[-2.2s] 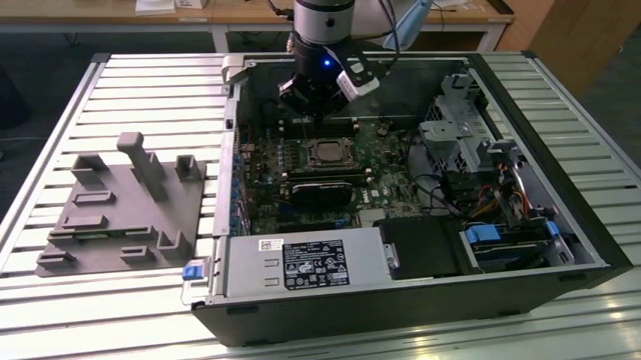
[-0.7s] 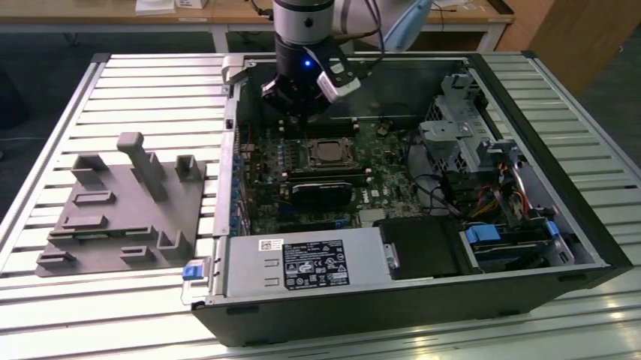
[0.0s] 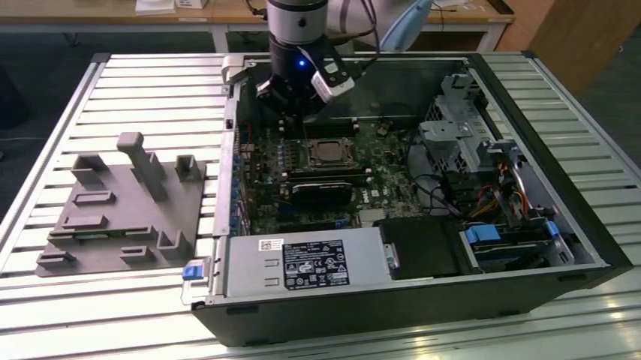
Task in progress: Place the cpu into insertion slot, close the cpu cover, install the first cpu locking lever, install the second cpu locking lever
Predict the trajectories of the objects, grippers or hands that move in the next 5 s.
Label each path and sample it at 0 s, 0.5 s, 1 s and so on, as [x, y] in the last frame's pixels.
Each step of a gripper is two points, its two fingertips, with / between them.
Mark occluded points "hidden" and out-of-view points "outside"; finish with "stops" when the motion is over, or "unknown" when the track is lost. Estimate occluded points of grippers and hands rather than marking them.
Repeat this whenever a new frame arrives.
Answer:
metal cpu locking lever: [304, 129] [304, 129] [304, 129] [304, 129] [305, 129] [306, 128] [306, 128] [307, 128] [309, 127] [318, 130] [324, 132]
gripper: [299, 135]/[299, 135] [297, 133]/[297, 133] [296, 129]/[296, 129] [296, 126]/[296, 126] [298, 125]/[298, 125] [302, 125]/[302, 125] [302, 125]/[302, 125] [304, 125]/[303, 125] [306, 125]/[306, 125] [310, 124]/[310, 125] [313, 124]/[313, 124]

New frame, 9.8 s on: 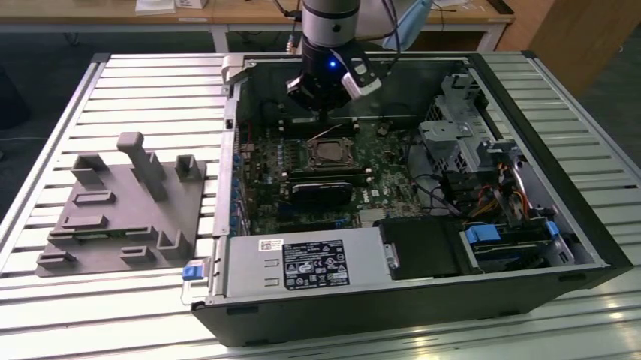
gripper: [321, 127]/[321, 127] [321, 127]/[321, 127] [322, 129]/[322, 129] [324, 129]/[324, 129] [325, 130]/[325, 130] [326, 130]/[326, 130] [327, 131]/[327, 131] [329, 131]/[329, 131] stops

